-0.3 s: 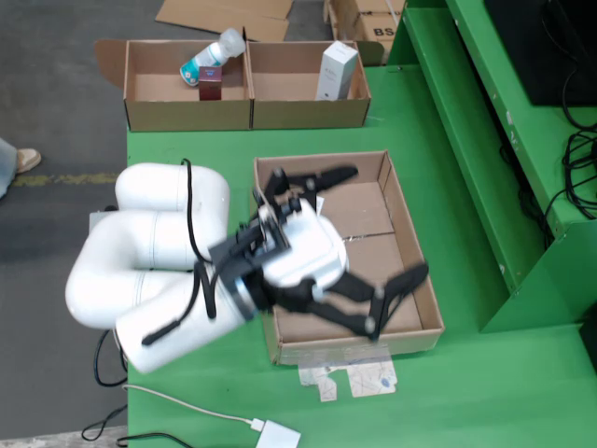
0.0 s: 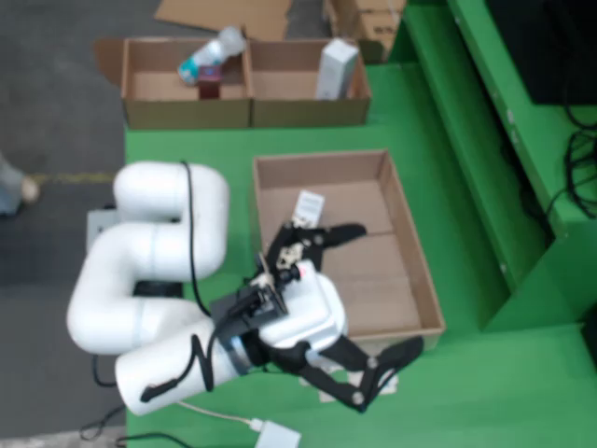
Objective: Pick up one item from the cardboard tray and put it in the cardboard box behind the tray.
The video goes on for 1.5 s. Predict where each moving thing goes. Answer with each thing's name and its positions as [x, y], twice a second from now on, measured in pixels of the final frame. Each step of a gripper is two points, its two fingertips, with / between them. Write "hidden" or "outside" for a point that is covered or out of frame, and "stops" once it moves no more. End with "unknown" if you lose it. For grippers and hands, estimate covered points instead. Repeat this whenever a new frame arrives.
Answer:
black two-finger gripper: [365, 230]/[422, 342] [381, 284]/[422, 387] [388, 334]/[415, 430] [382, 377]/[399, 446]

